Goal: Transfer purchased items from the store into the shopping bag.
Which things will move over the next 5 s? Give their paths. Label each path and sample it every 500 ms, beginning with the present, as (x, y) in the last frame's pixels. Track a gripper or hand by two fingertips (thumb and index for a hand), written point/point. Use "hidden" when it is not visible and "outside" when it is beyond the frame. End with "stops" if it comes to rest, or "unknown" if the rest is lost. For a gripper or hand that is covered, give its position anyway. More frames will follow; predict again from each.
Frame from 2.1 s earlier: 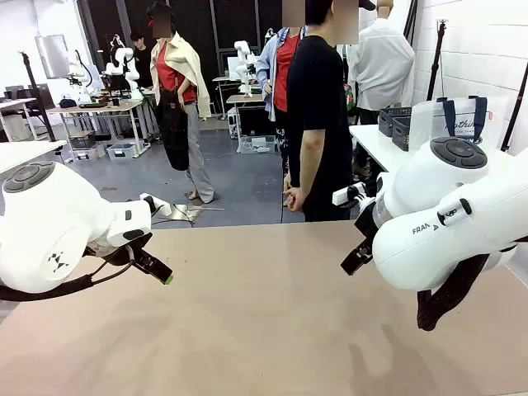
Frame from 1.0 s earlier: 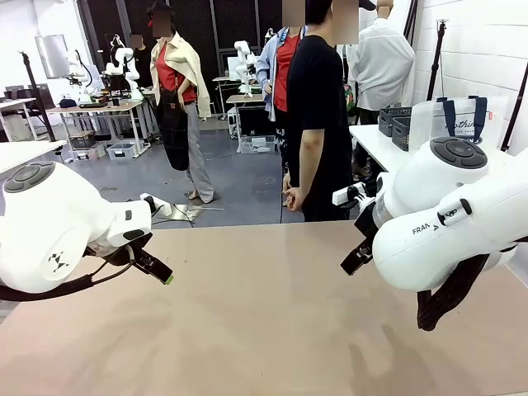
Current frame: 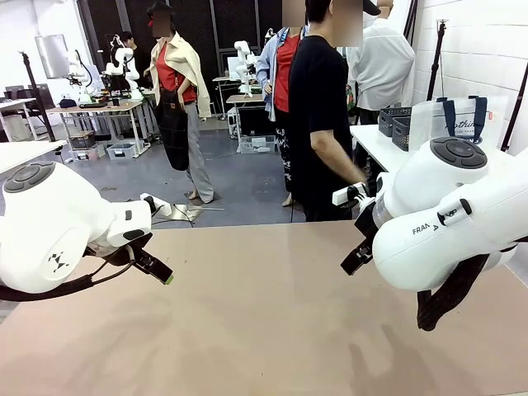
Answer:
translucent white shopping bag with navy handles: (456, 134) (456, 134) (446, 134) (404, 134) (378, 138) (336, 159) (306, 197) (276, 235) (273, 239) stops
hand on the left: (369, 183)/(371, 194) (412, 150)/(421, 157) (412, 143)/(422, 150) (365, 139)/(381, 143) (340, 144)/(353, 149) (302, 161)/(311, 173) (283, 181)/(287, 198) (264, 200)/(264, 223) (262, 203)/(262, 222) (261, 205)/(258, 218) (262, 202)/(259, 217)
hand on the right: outside outside outside outside outside outside outside (309, 225)/(314, 257) (318, 211)/(327, 246) outside (356, 208)/(360, 219)
robot's left gripper: (169, 282)/(143, 266) (169, 282)/(143, 266) (169, 282)/(143, 266) (169, 282)/(143, 266) (169, 282)/(143, 266) (169, 282)/(143, 266) (169, 282)/(143, 266) (169, 282)/(143, 266) (170, 285)/(143, 269) (179, 277)/(156, 264) (181, 234)/(158, 225)
robot's right gripper: (374, 252)/(346, 272) (374, 252)/(346, 272) (374, 252)/(346, 272) (374, 252)/(346, 272) (374, 252)/(346, 272) (374, 252)/(346, 272) (374, 252)/(346, 272) (374, 252)/(346, 272) (367, 256)/(340, 276) (363, 249)/(337, 266) (368, 205)/(342, 218)

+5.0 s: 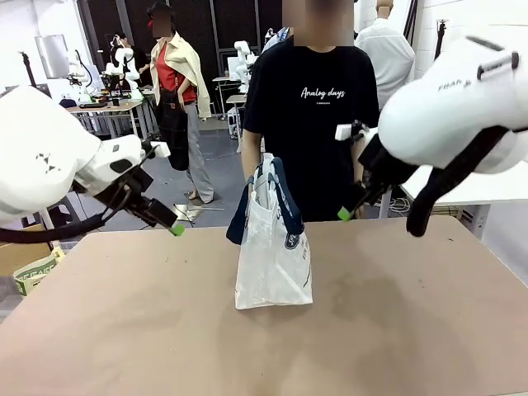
dark gray plastic basket: hidden (428, 133) (428, 133) (428, 133) (428, 133) (428, 133) (428, 133) (428, 133) (427, 133) (429, 136) (423, 155)
brown spiral notebook: hidden hidden hidden hidden hidden hidden hidden hidden hidden (429, 137) (421, 160)
hand on the left: (262, 202)/(259, 217) (271, 207)/(267, 220) (309, 223)/(304, 232) (348, 209)/(340, 215) (367, 204)/(359, 209) (375, 205)/(366, 209) (380, 185)/(372, 193) (392, 141)/(388, 155) (406, 130)/(416, 142) (398, 132)/(407, 147) (376, 138)/(382, 159)
hand on the right: (356, 208)/(360, 219) outside outside outside outside outside outside (395, 124)/(404, 124) (395, 124)/(404, 126) (389, 126)/(399, 125) (385, 135)/(396, 141)
robot's left gripper: (181, 234)/(158, 225) (197, 194)/(173, 186) (197, 197)/(173, 188) (203, 176)/(172, 171) (222, 167)/(188, 165) (236, 168)/(201, 169) (259, 171)/(225, 180) (261, 173)/(228, 181) (262, 182)/(229, 190) (260, 185)/(227, 194) (259, 186)/(227, 195)
robot's right gripper: (368, 205)/(342, 218) (356, 161)/(330, 173) (356, 161)/(329, 173) (345, 150)/(312, 157) (336, 145)/(301, 151) (329, 157)/(292, 159) (312, 162)/(277, 158) (309, 166)/(274, 160) (299, 171)/(265, 164) (297, 183)/(262, 176) (301, 190)/(266, 186)

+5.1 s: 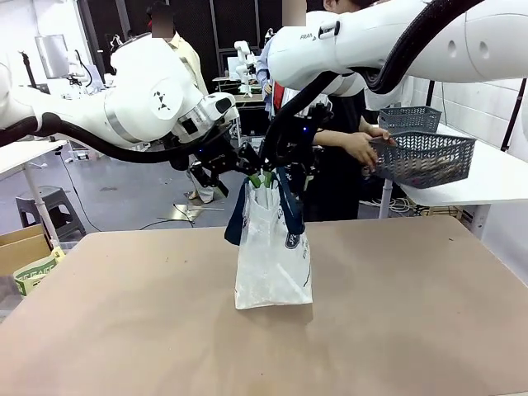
translucent white shopping bag with navy handles: (271, 240) (271, 239) (268, 235) (264, 231) stops
dark gray plastic basket: (422, 159) (392, 195) (399, 217) (412, 235) (415, 249) stops
brown spiral notebook: (419, 164) (388, 196) (392, 216) (402, 234) (404, 247) (404, 248) (401, 224) (384, 174) (366, 152) (369, 149) (360, 149)
hand on the left: (372, 139)/(377, 161) (347, 161)/(346, 186) (349, 175)/(347, 203) (355, 188)/(353, 217) (355, 201)/(352, 227) (354, 198)/(346, 222) (364, 190)/(355, 215) (366, 176)/(358, 198) (352, 174)/(355, 185) (361, 175)/(365, 185) (364, 175)/(369, 184)
hand on the right: (384, 137)/(395, 144) (368, 160)/(378, 169) (373, 174)/(384, 185) (382, 186)/(393, 198) (384, 189)/(399, 202) (389, 183)/(416, 199) (405, 216)/(425, 222) (410, 202)/(422, 214) (408, 241)/(433, 255) (405, 253)/(428, 263) (404, 249)/(430, 263)
robot's left gripper: (259, 187)/(229, 195) (253, 191)/(238, 194) (243, 192)/(242, 192) (221, 195)/(220, 195) (209, 199)/(209, 199) (208, 199)/(207, 200) (213, 199)/(213, 199) stops
robot's right gripper: (301, 191)/(267, 187) (291, 196)/(273, 195) (284, 195)/(284, 195) (295, 189)/(295, 189) (308, 197)/(308, 197) (316, 200)/(315, 200) stops

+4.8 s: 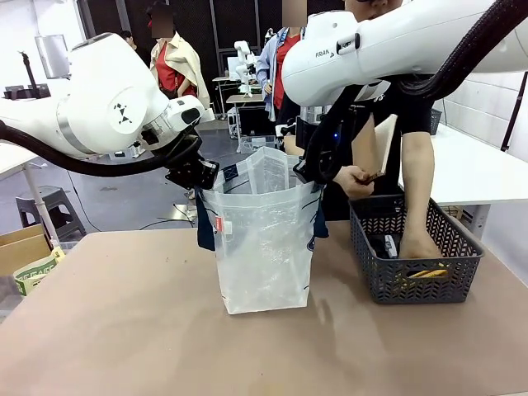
brown spiral notebook: (370, 148) (349, 150) (348, 149) (345, 147) (342, 143) (345, 145) (342, 147) (312, 136) (262, 120) (245, 122) (248, 164)
yellow tape measure: hidden hidden hidden (427, 257) (420, 250) (414, 254) (412, 260) stops
black handheld tool: hidden (417, 246) hidden (402, 218) (419, 211) (430, 185) (431, 158) (401, 172) (366, 169) (365, 170) (362, 165)
yellow utility knife: (427, 273) (427, 282) (426, 273) (422, 238) (424, 226) (425, 199) (417, 167) (387, 170) (357, 167) (354, 167) (352, 164)
hand on the left: (366, 176)/(371, 185) (361, 175)/(366, 182) (357, 173)/(362, 182) (348, 170)/(352, 179) (335, 170)/(340, 179) (333, 170)/(338, 179) (320, 164)/(325, 173) (286, 137)/(286, 146) (244, 101)/(233, 108) (229, 101)/(216, 108) (233, 142)/(219, 148)
hand on the right: (403, 261)/(426, 268) (402, 240)/(430, 261) (397, 251)/(415, 269) (403, 230)/(418, 242) (403, 214)/(422, 232) (415, 186)/(423, 205) (417, 155)/(416, 173) (391, 166)/(389, 184) (368, 162)/(358, 180) (367, 163)/(353, 179) (363, 158)/(350, 174)

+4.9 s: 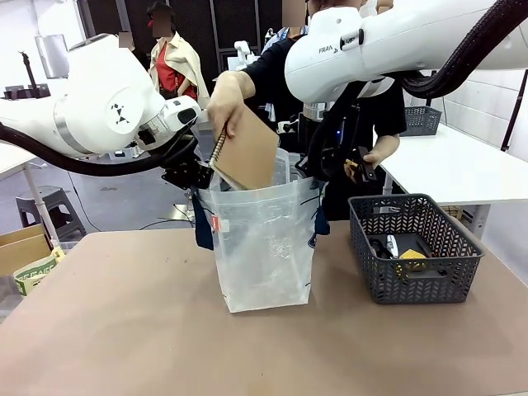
brown spiral notebook: (246, 152) (259, 211) (267, 253) (270, 266) stops
yellow tape measure: (412, 260) (412, 260) (412, 260) (412, 260) (412, 260) (412, 260) (412, 260) (412, 260) hidden (419, 225) (421, 183)
black handheld tool: (362, 165) (359, 164) (301, 136) (252, 130) hidden hidden hidden hidden hidden hidden hidden
small white stapler: (392, 247) (392, 247) (392, 247) (392, 247) (392, 247) (392, 247) (392, 247) (392, 247) hidden (384, 233) (369, 184)
black scissors: (381, 252) (381, 252) (381, 252) (381, 252) (381, 252) (381, 252) (381, 252) (381, 252) hidden (414, 241) (419, 190)
yellow and black cutter: (400, 271) (400, 271) (400, 271) (400, 271) (400, 271) (400, 271) (400, 271) (400, 271) (406, 264) (422, 246) (431, 197)
hand on the left: (231, 134)/(217, 139) (240, 176)/(226, 184) (241, 154)/(224, 169) (238, 136)/(222, 150) (245, 145)/(234, 155) (265, 157)/(258, 164) (337, 177)/(329, 188) (396, 229)/(384, 242) (392, 239)/(388, 254) (387, 233)/(382, 245) (385, 194)/(380, 208)
hand on the right: (364, 158)/(351, 175) (361, 155)/(349, 173) (300, 121)/(299, 148) (249, 120)/(260, 151) (247, 147)/(263, 173) (262, 175)/(283, 196) (343, 210)/(368, 227) (398, 244)/(408, 261) (401, 243)/(417, 253) (409, 230)/(426, 239) (413, 182)/(430, 196)

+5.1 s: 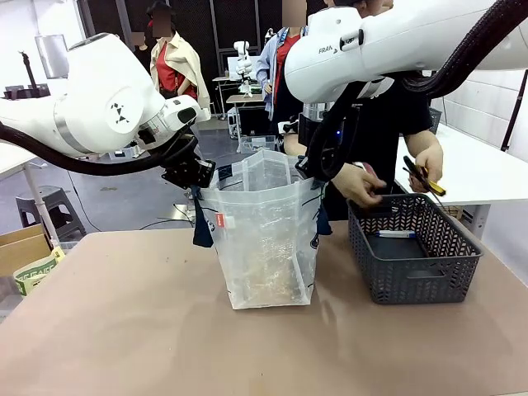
yellow tape measure: (422, 172) hidden hidden hidden (260, 146) (257, 197) (256, 264) stops
small white stapler: (365, 172) (271, 125) hidden hidden hidden hidden hidden hidden hidden hidden hidden
black scissors: (421, 177) (346, 148) (295, 134) (266, 136) (254, 158) hidden hidden hidden hidden hidden hidden
yellow and black cutter: (433, 186) (353, 154) (301, 141) (267, 152) (258, 177) hidden hidden hidden hidden hidden hidden
white marker with blue cap: (394, 234) (394, 234) (394, 234) (394, 234) (394, 234) (394, 234) (394, 234) (394, 234) hidden (417, 245) (420, 242)
hand on the left: (384, 185)/(380, 200) (280, 118)/(280, 136) (259, 138)/(251, 159) (247, 114)/(231, 128) (244, 108)/(220, 112) (260, 115)/(242, 116) (291, 109)/(289, 116) (375, 176)/(374, 184) (402, 247)/(396, 259) (402, 252)/(395, 264) (402, 247)/(390, 260)
hand on the right: (414, 171)/(431, 186) (355, 143)/(351, 159) (306, 124)/(301, 143) (273, 122)/(269, 143) (259, 151)/(263, 168) (277, 166)/(283, 185) (343, 148)/(340, 167) (387, 231)/(396, 243) (400, 237)/(410, 245) (422, 250)/(436, 251) (414, 244)/(432, 249)

